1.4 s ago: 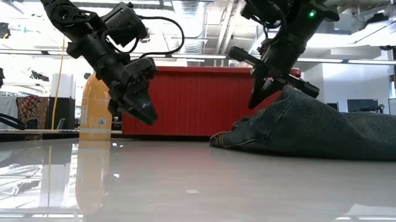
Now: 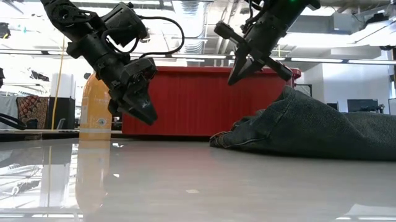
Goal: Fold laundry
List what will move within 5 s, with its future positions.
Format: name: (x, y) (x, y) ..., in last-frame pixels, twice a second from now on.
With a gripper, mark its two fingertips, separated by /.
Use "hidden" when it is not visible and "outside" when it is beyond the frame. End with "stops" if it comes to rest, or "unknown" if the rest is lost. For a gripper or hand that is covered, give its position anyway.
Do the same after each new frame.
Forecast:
robot's right gripper: (226, 87)/(226, 88) (225, 87)/(225, 87) (225, 88)/(225, 88) (217, 82)/(217, 82) (217, 76)/(217, 76) (216, 75)/(216, 75) (211, 65)/(212, 65) (206, 55)/(207, 55) (206, 54)/(207, 54) (196, 37)/(196, 38) (189, 28)/(190, 29)

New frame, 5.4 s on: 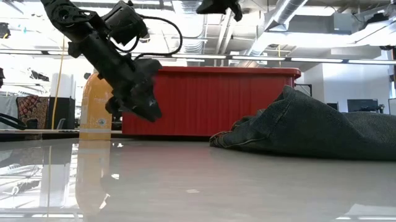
dark drawstring shorts: hidden hidden hidden hidden hidden (212, 42) (238, 61) (261, 88) (265, 93) stops
robot's left gripper: (153, 119)/(158, 116) (140, 127)/(145, 126) (139, 130)/(146, 126) (137, 131)/(143, 128) (135, 126)/(140, 124) (147, 120)/(149, 119) (150, 118)/(151, 116) (169, 100)/(173, 92) (173, 93)/(176, 86) (185, 50)/(186, 43) (192, 38)/(196, 33)
robot's right gripper: (198, 20)/(200, 20) (217, 71)/(220, 73) (195, 102)/(203, 105) (194, 114)/(197, 115) (188, 48)/(188, 48) outside outside (354, 100)/(353, 107) (335, 83)/(331, 101) (337, 79)/(335, 90) (271, 52)/(273, 57)

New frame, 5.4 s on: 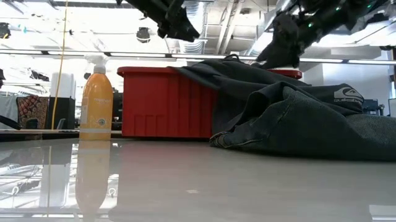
dark drawstring shorts: (264, 93) (261, 89) (269, 80) (277, 87) (278, 91) (276, 92) (270, 92) (253, 95) (232, 99) (230, 97) (220, 89)
robot's left gripper: (192, 41)/(196, 37) (186, 49)/(191, 45) (177, 60)/(180, 55) (173, 77)/(174, 69) (190, 72)/(197, 59) (203, 91)/(213, 79) (194, 83)/(194, 83) (161, 52)/(161, 52) (147, 60)/(147, 60) (150, 58)/(150, 58) (145, 43)/(145, 43)
robot's right gripper: (253, 66)/(258, 73) (245, 49)/(246, 51) (300, 9)/(300, 10) outside outside outside (356, 38)/(352, 45) (276, 16)/(269, 26) (280, 53)/(273, 59) (279, 88)/(275, 91) (252, 64)/(252, 64)

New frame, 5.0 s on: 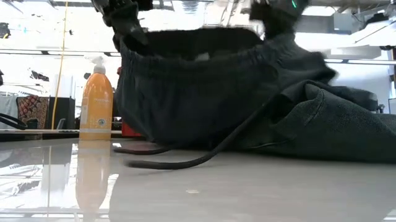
dark drawstring shorts: (220, 89) (153, 63) (152, 78) (151, 92) (150, 107) (150, 109) (150, 109) (145, 112) (145, 116) (145, 119) (145, 120)
robot's left gripper: (145, 43)/(145, 43) outside outside (134, 49)/(134, 49) (123, 78)/(120, 60) (87, 69)/(66, 53) (65, 92)/(34, 91) (66, 121)/(32, 125) (32, 140)/(27, 140) outside outside
robot's right gripper: (252, 64)/(252, 64) outside (196, 9)/(197, 9) (237, 75)/(238, 76) (258, 87)/(258, 87) (254, 84)/(254, 85) (249, 81)/(250, 82) (249, 81)/(250, 82) (271, 90)/(271, 91) (281, 52)/(286, 71) (291, 55)/(311, 71)

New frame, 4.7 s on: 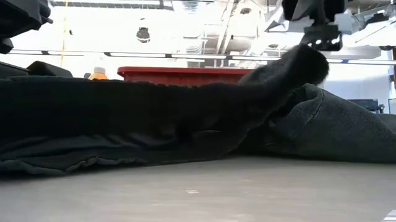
dark drawstring shorts: (145, 120) (145, 120) (145, 125) (132, 120) (118, 105) (111, 97) (108, 99) (105, 101) (104, 103) (106, 105) (106, 110)
robot's left gripper: outside outside outside outside (5, 47)/(5, 47) (26, 24)/(25, 23) (68, 37)/(68, 37) (89, 47)/(89, 47) (85, 52)/(85, 52) (97, 60)/(97, 60) (100, 58)/(100, 58)
robot's right gripper: (287, 24)/(294, 49) (288, 62)/(311, 79) (289, 80)/(316, 97) (277, 82)/(278, 83) (228, 30)/(229, 32) (161, 27)/(162, 29) (105, 37)/(105, 39) (100, 44)/(103, 55) (90, 27)/(102, 63) (87, 32)/(101, 67) (92, 52)/(109, 82)

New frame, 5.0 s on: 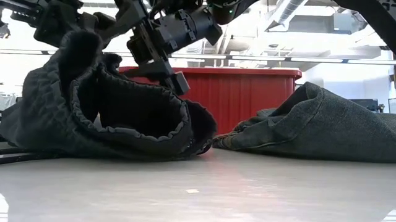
dark drawstring shorts: (106, 110) (104, 127) (104, 127) (104, 127) (104, 127) (107, 128) (108, 118) (71, 112) (48, 116) (45, 117) (64, 120)
robot's left gripper: (100, 58)/(100, 58) (108, 64)/(108, 64) (95, 67)/(95, 66) (133, 108)/(144, 99) (152, 125)/(164, 118) (175, 123)/(176, 122) (153, 50)/(153, 50) (51, 39)/(51, 39) (21, 66)/(21, 66) (17, 68)/(17, 68) (46, 80)/(46, 80)
robot's right gripper: (92, 52)/(109, 82) (95, 59)/(112, 86) (155, 41)/(163, 54) (214, 65)/(219, 74) (227, 70)/(231, 79) (229, 72)/(232, 81) (223, 65)/(226, 74) (186, 63)/(188, 73) (126, 61)/(126, 70) (82, 119)/(84, 122) (159, 160)/(159, 160)

